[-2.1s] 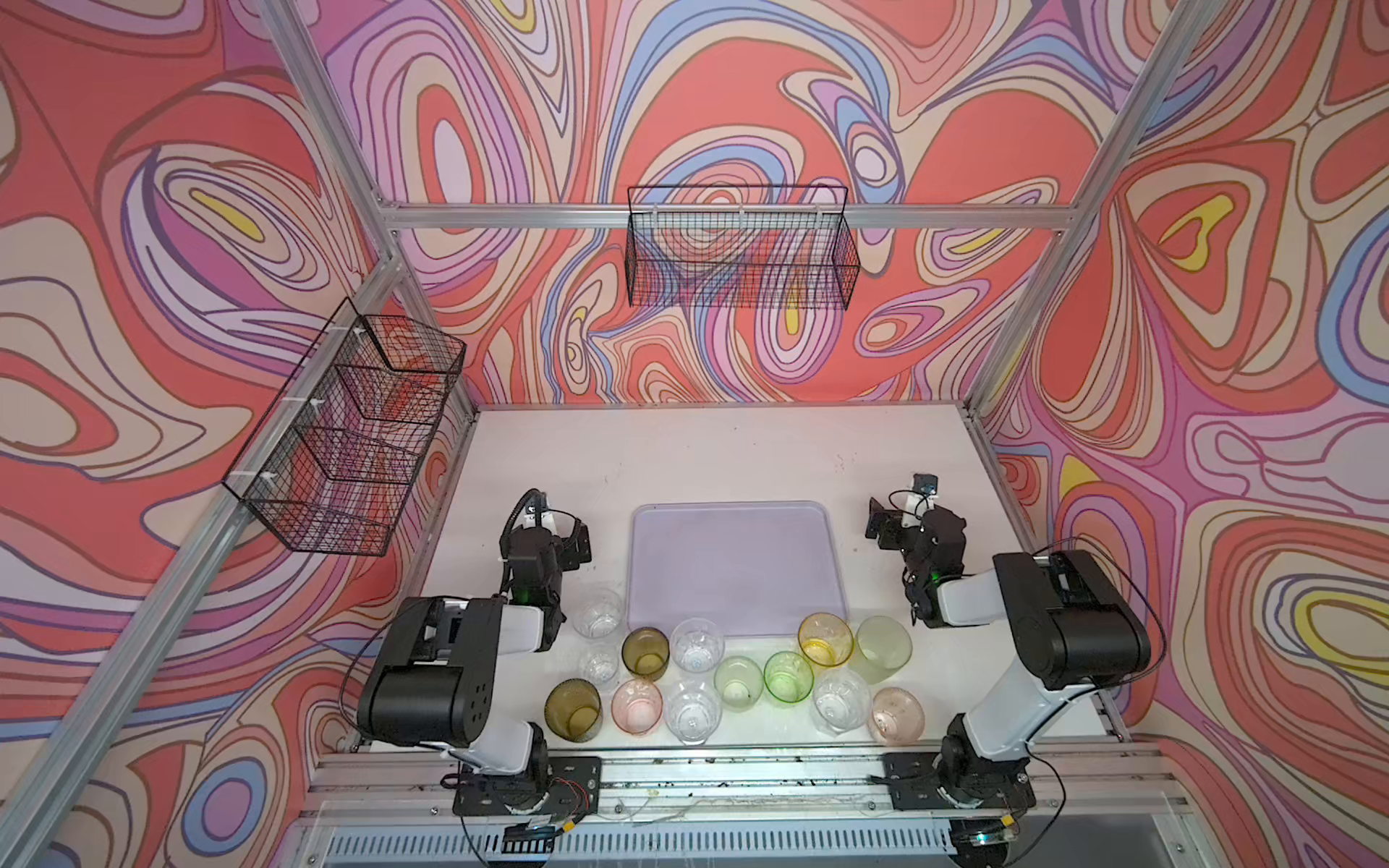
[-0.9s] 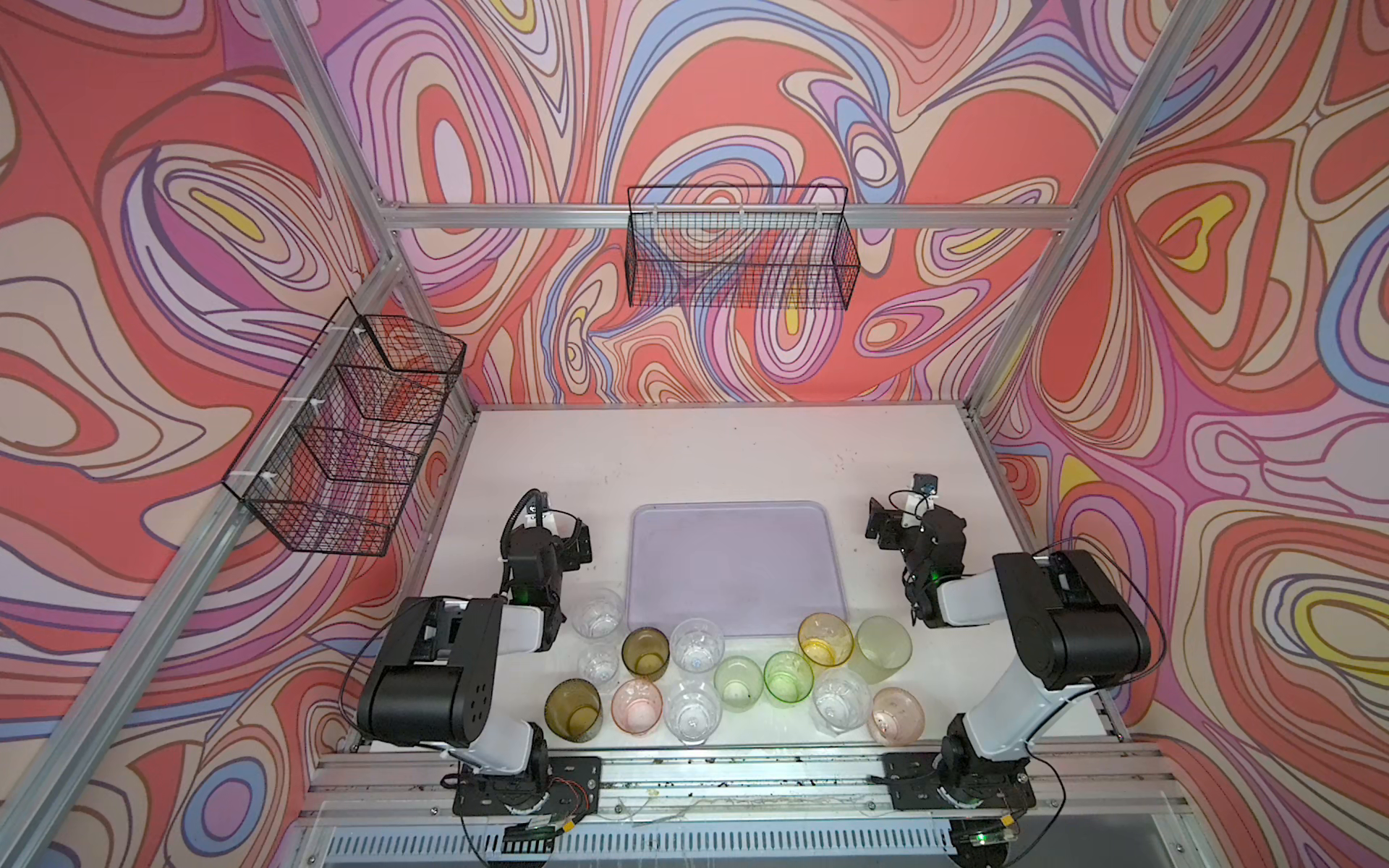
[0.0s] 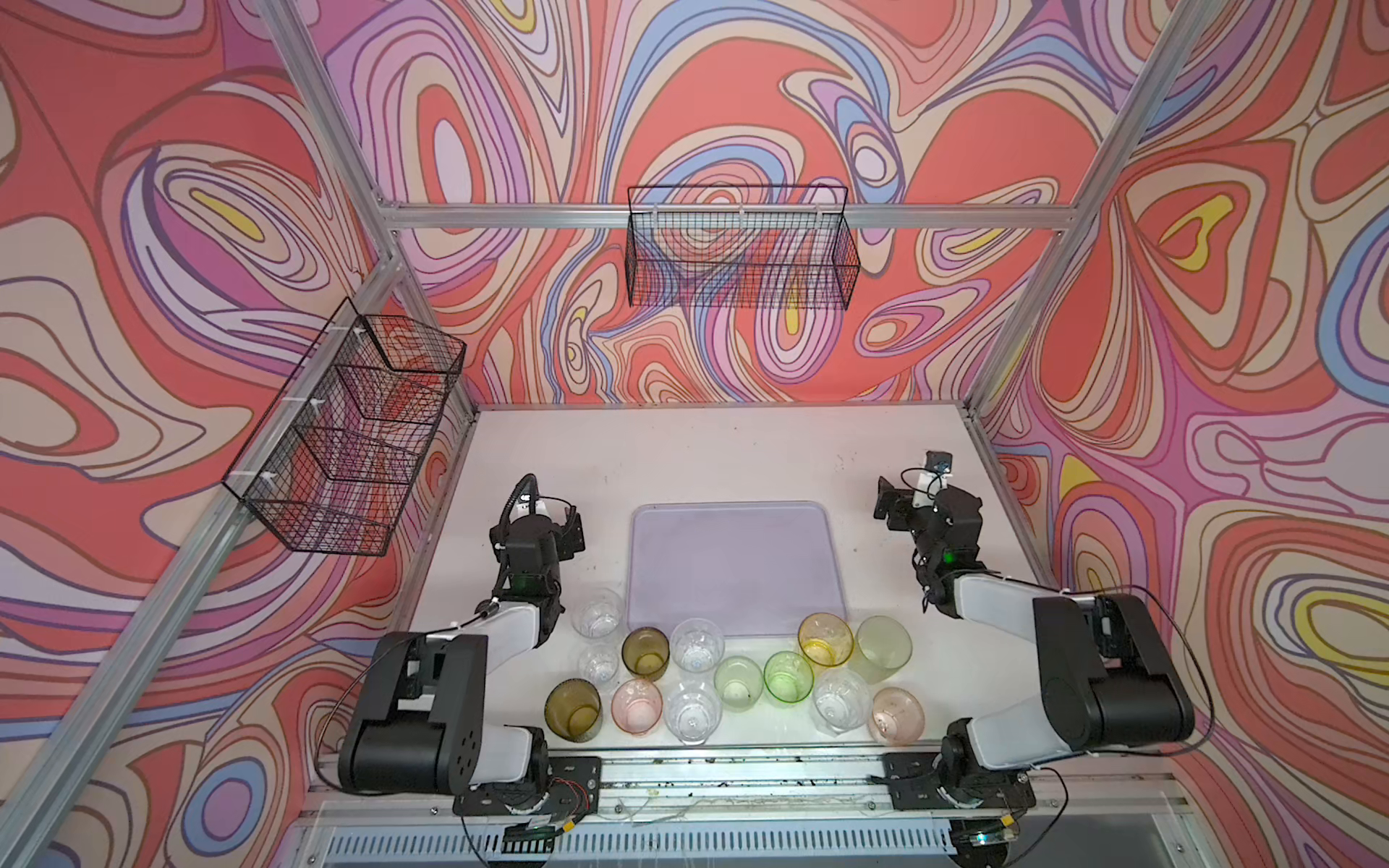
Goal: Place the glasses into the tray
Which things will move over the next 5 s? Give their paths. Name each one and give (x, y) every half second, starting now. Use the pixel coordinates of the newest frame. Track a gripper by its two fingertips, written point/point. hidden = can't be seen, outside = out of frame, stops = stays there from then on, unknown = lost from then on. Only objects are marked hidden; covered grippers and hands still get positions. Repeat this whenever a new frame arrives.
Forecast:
pale green frosted glass: (879, 649) (879, 649) (879, 649) (879, 649) (879, 649) (879, 649) (879, 649) (879, 649) (880, 646) (889, 632) (896, 602)
robot's left gripper: (511, 519)/(566, 509) (503, 490)/(560, 470) (536, 477)/(594, 466) (578, 485)/(630, 484) (588, 491)/(638, 490) stops
robot's right gripper: (879, 479)/(930, 482) (890, 452)/(943, 460) (885, 481)/(938, 496) (890, 540)/(929, 551) (907, 590)/(943, 601) (903, 620)/(935, 633) (900, 640)/(922, 648) (899, 645)/(913, 650) (904, 649)/(910, 651) (914, 644)/(914, 644) (928, 606)/(928, 606)

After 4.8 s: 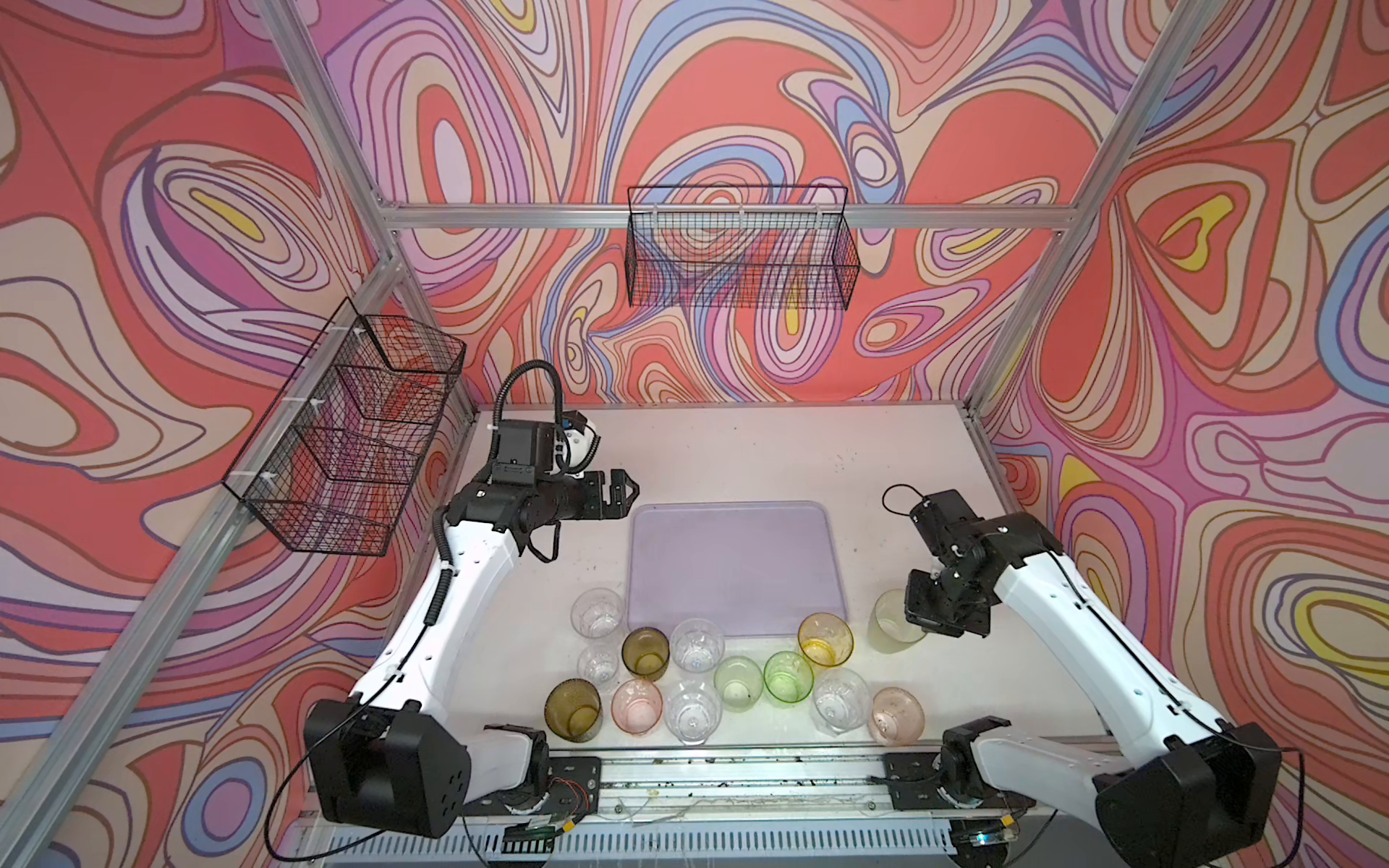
pale green frosted glass: (896, 621) (896, 581) (881, 545) (851, 506) (832, 489) (824, 497) stops
robot's right gripper: (926, 626)/(926, 626) (929, 580)/(929, 580) (908, 544)/(908, 544) (876, 509)/(876, 509) (856, 487)/(856, 487) (847, 495)/(847, 495) (839, 493)/(839, 493) (837, 496)/(837, 496) (830, 493)/(842, 494) (830, 475)/(848, 476) (843, 473)/(863, 474)

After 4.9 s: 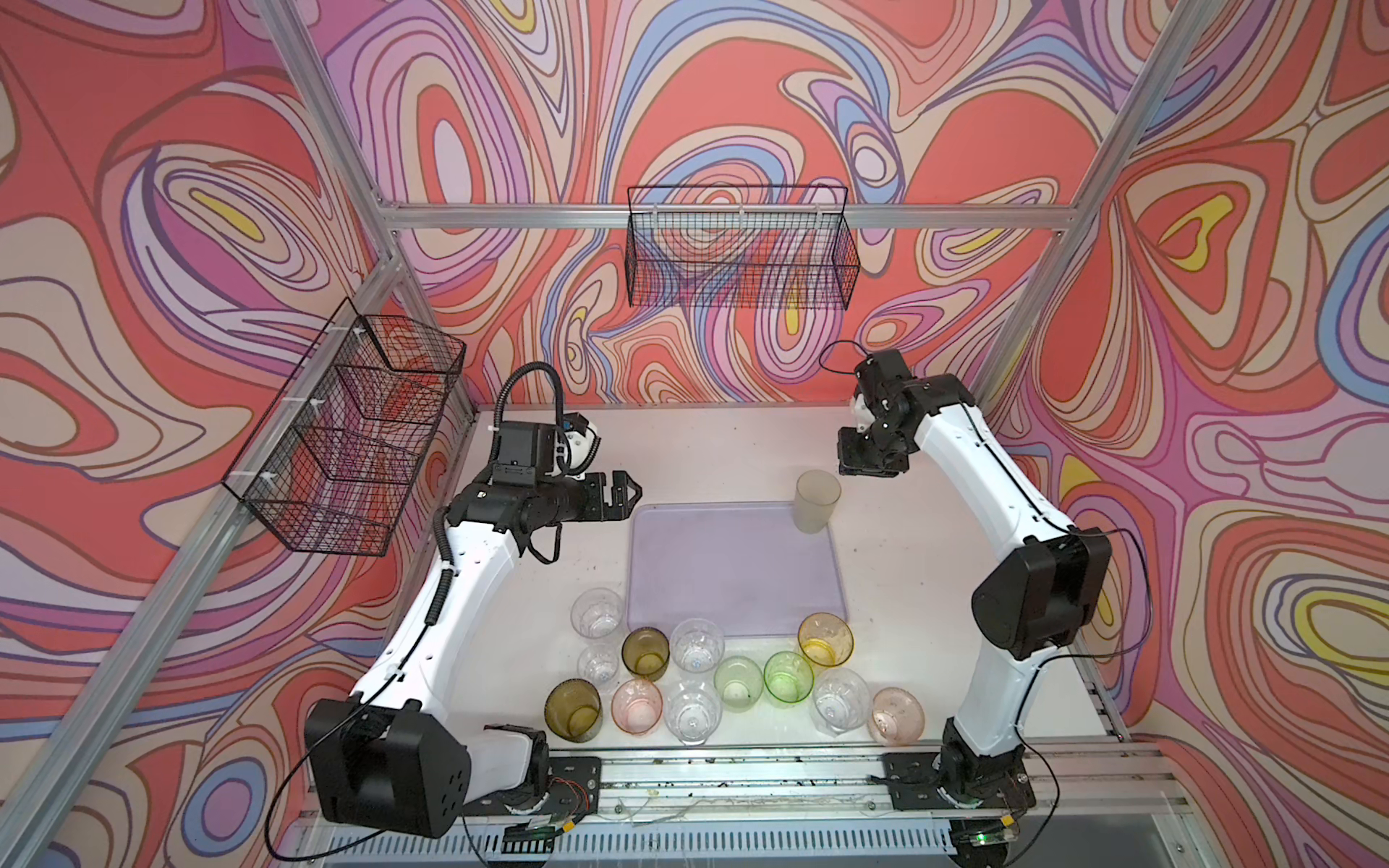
robot's right gripper: (841, 471)/(860, 472) (854, 484)/(872, 484) (853, 522)/(874, 521) (846, 579)/(869, 576) (838, 616)/(860, 615) (839, 635)/(857, 635) (837, 637)/(853, 638) (839, 635)/(850, 636) (844, 635)/(851, 635) (850, 636)/(850, 636) (855, 620)/(855, 620)

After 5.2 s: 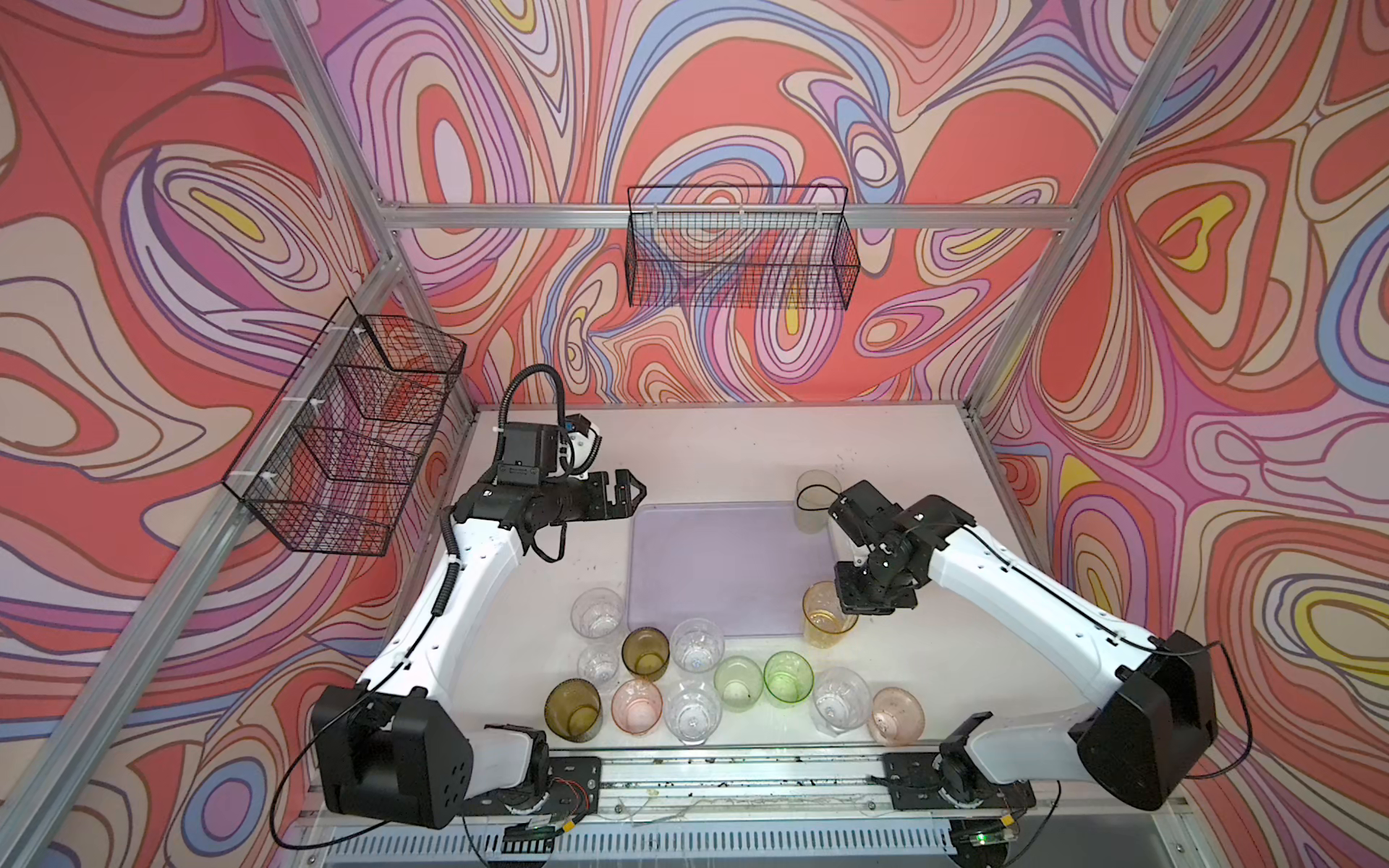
yellow glass: (829, 614) (827, 595) (831, 573) (824, 559) (822, 552) stops
robot's right gripper: (855, 609)/(855, 609) (853, 587)/(853, 587) (857, 567)/(857, 567) (850, 555)/(850, 555) (847, 551)/(847, 551) (848, 546)/(848, 546) (845, 539)/(845, 539) (841, 537)/(850, 538) (847, 529)/(862, 531) (867, 543)/(884, 545) (889, 589)/(910, 593)

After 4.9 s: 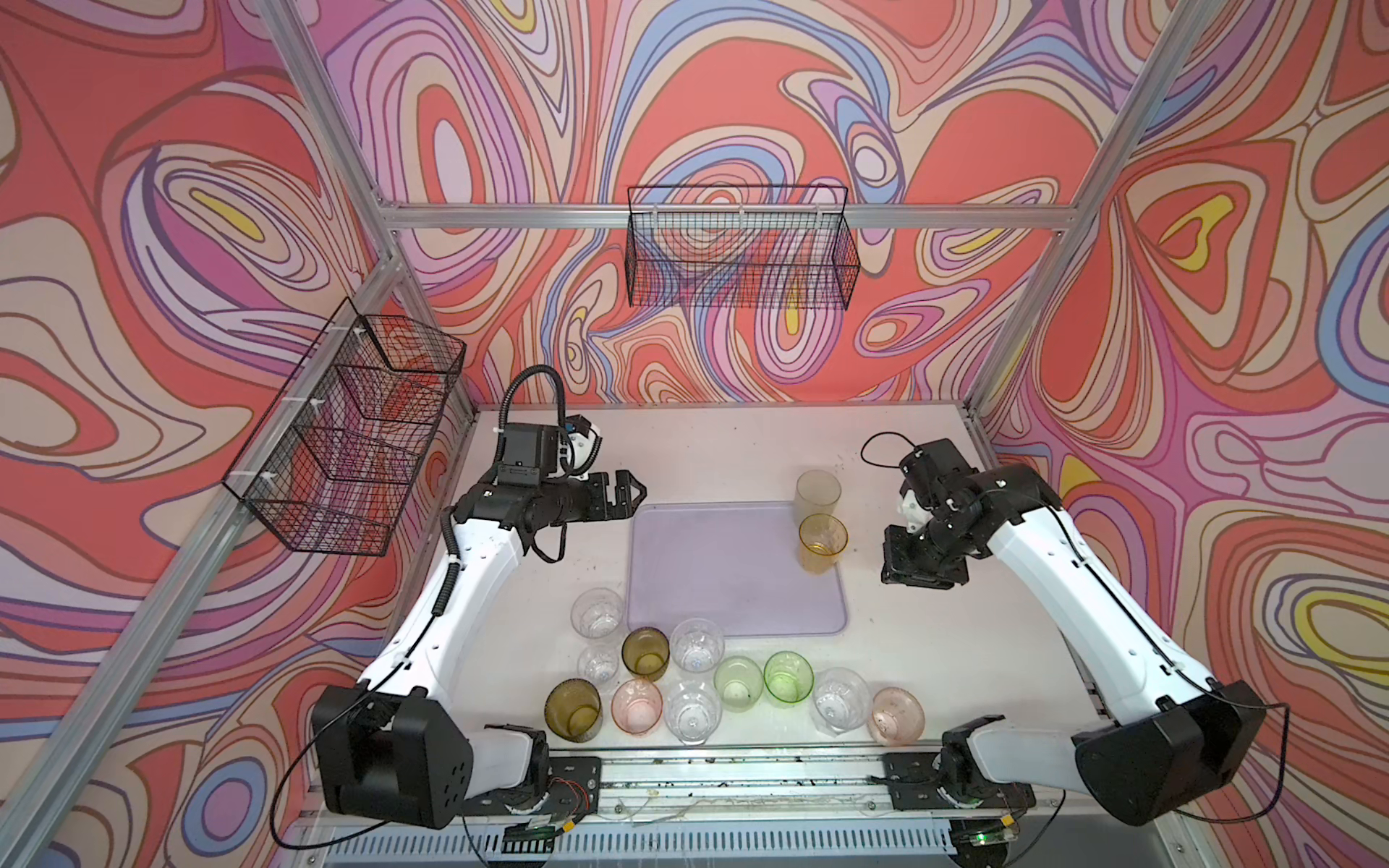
clear glass: (840, 699) (840, 699) (840, 699) (840, 699) (840, 699) (840, 699) (840, 699) (838, 697) (836, 690) (839, 669) (844, 646)
robot's right gripper: (884, 579)/(905, 583) (908, 638)/(932, 644) (918, 675)/(944, 682) (892, 658)/(916, 663) (852, 651)/(873, 652) (844, 671)/(863, 671) (848, 677)/(862, 677) (853, 681)/(862, 681) (859, 681)/(864, 681) (866, 678)/(866, 678) (872, 664)/(872, 664)

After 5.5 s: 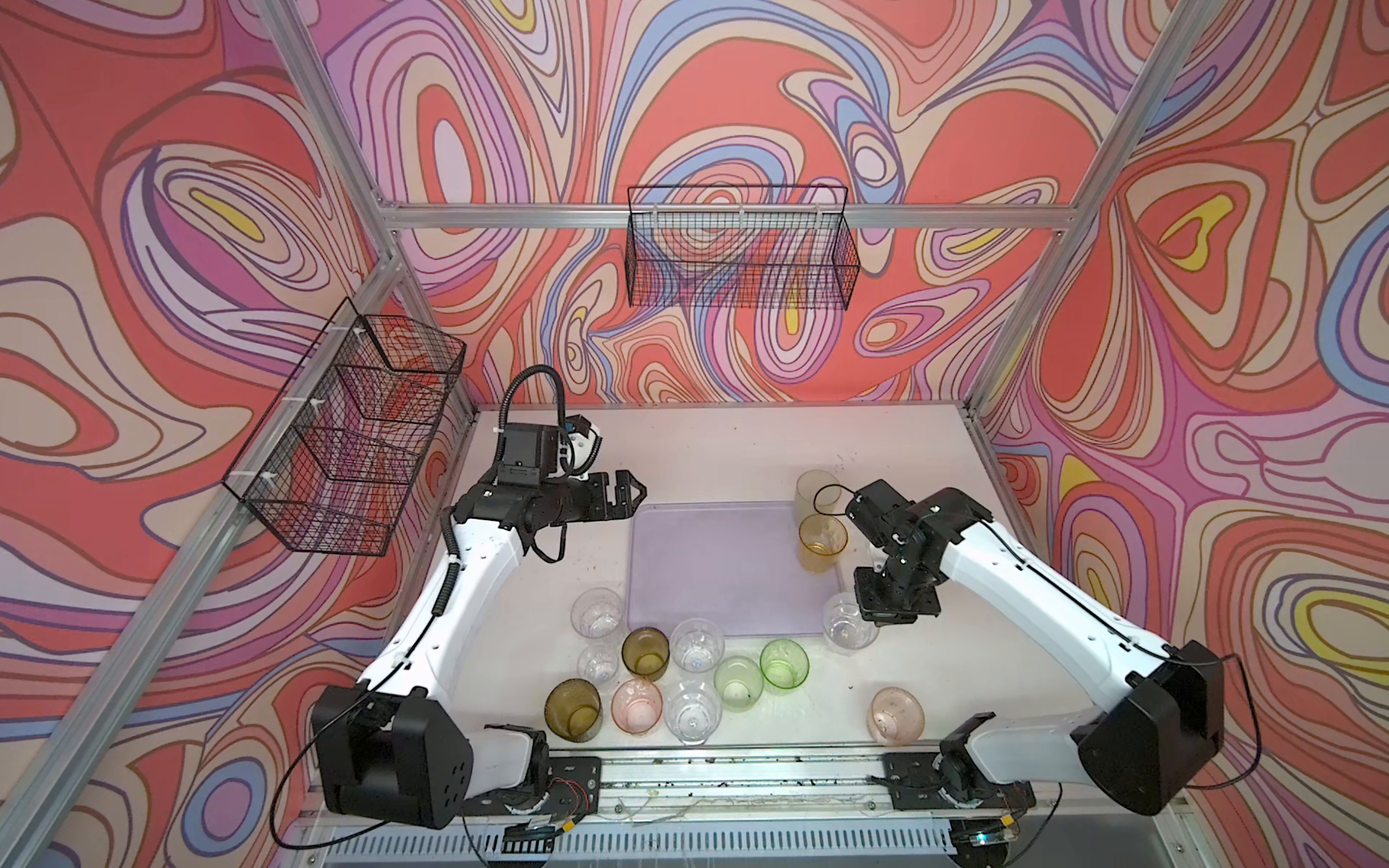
clear glass: (849, 623) (833, 604) stops
robot's right gripper: (878, 621)/(878, 621) (861, 599)/(861, 599) (852, 590)/(852, 590) (852, 597)/(852, 597) (851, 595)/(855, 595) (852, 592)/(861, 592) (868, 593)/(883, 594) (876, 620)/(899, 623) (877, 655)/(905, 659) (877, 693)/(905, 698) (868, 710)/(892, 713)

